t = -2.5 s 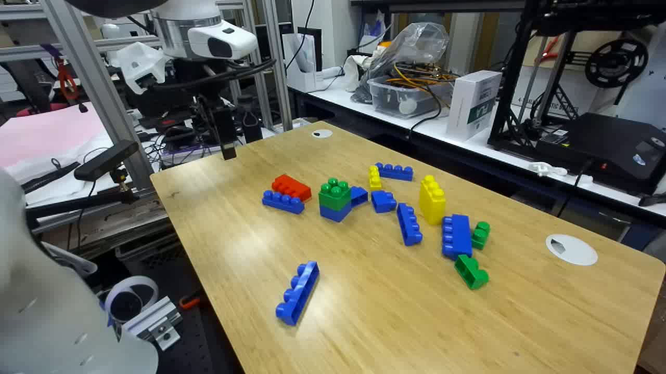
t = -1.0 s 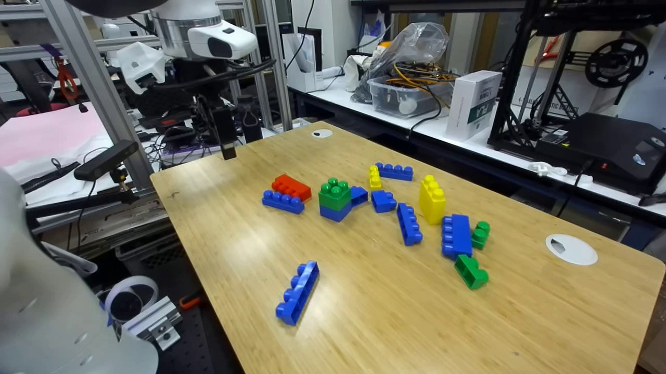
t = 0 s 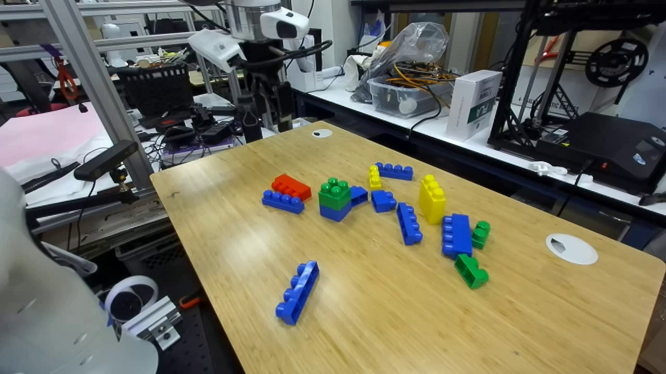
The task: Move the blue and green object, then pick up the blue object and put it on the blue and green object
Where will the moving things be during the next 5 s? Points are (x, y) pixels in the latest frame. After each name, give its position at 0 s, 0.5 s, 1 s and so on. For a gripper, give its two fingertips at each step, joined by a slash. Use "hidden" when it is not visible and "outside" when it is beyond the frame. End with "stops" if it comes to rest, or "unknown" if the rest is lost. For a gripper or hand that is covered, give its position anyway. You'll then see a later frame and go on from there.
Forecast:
gripper: (283, 130)/(263, 114) (322, 130)/(300, 119) (341, 132)/(332, 128) (347, 139)/(347, 138) (353, 157)/(352, 157) (353, 162)/(353, 162) (353, 162)/(352, 161) (352, 160)/(352, 160) (346, 164)/(346, 164) (348, 177)/(347, 177) (349, 183)/(348, 183)

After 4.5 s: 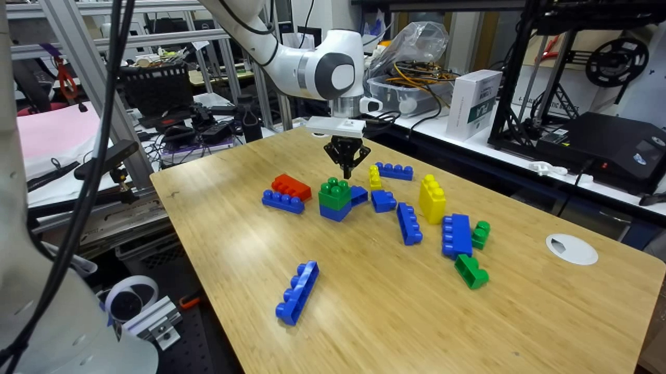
green and blue block stack: (335, 199) (335, 199) (335, 199) (333, 200) (329, 206) (324, 213) (318, 220) (312, 228) (307, 235) (304, 240) (303, 242)
gripper: (348, 178)/(348, 177) (349, 184)/(348, 184) (347, 192)/(347, 192) (345, 195)/(345, 195) (339, 199)/(339, 199) (333, 205)/(333, 205) (326, 214)/(326, 214) (318, 226)/(318, 226) (313, 231)/(313, 231) (310, 233)/(310, 233) (320, 222)/(319, 221)

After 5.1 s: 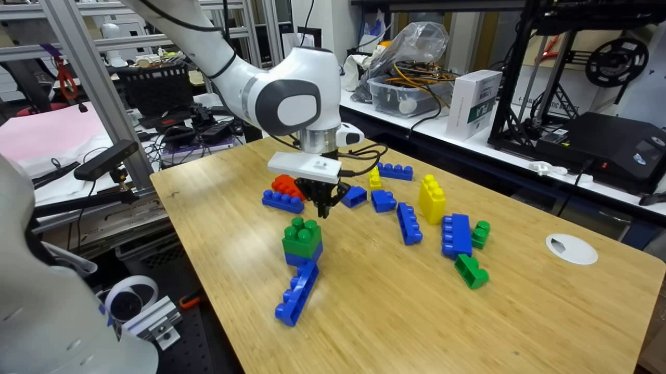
gripper: (325, 216)/(322, 216) (368, 164)/(347, 164) (395, 145)/(361, 148) (396, 155)/(367, 159) (391, 168)/(365, 172) (384, 170)/(359, 173) (370, 168)/(346, 172) (359, 176)/(334, 179) stops

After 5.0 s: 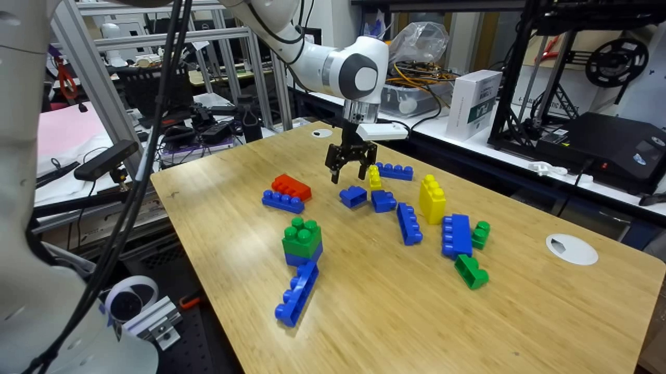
small blue block: (354, 196) (354, 196) (354, 196) (354, 196) (354, 196) (354, 197) (353, 197) (353, 197) (353, 193) (354, 188) (355, 183)
gripper: (360, 179)/(336, 183) (361, 183)/(338, 188) (359, 185)/(337, 192) (362, 187)/(340, 195) (360, 187)/(339, 196) (358, 188)/(337, 197) (361, 193)/(340, 201) (360, 195)/(344, 201) (370, 185)/(354, 193) (369, 177)/(354, 187) (361, 178)/(346, 190)

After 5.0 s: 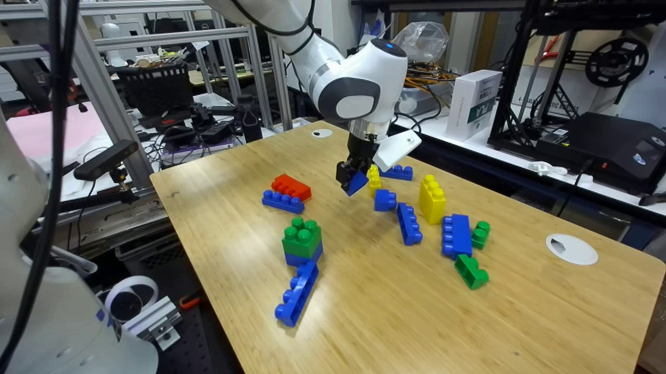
small blue block: (355, 183) (343, 185) (338, 196) (337, 201) (337, 205) stops
gripper: (361, 178)/(346, 190) (350, 180)/(335, 192) (345, 193)/(329, 204) (345, 201)/(329, 212) (344, 203)/(329, 214) (346, 205)/(330, 215) (346, 205)/(330, 215) (346, 205)/(330, 215) (351, 202)/(329, 216) (358, 198)/(335, 212) (358, 160)/(337, 176)

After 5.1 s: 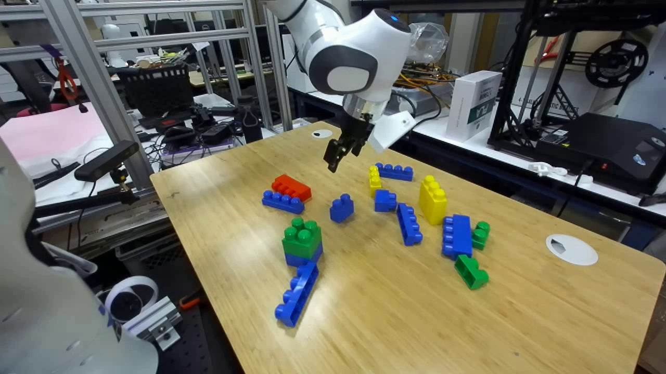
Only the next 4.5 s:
gripper: (354, 155)/(333, 171) (354, 171)/(336, 185) (360, 183)/(340, 196) (358, 187)/(339, 199) (357, 190)/(337, 202) (352, 192)/(332, 203) (348, 197)/(328, 207) (347, 200)/(327, 210) (346, 202)/(331, 210) (351, 192)/(336, 202)

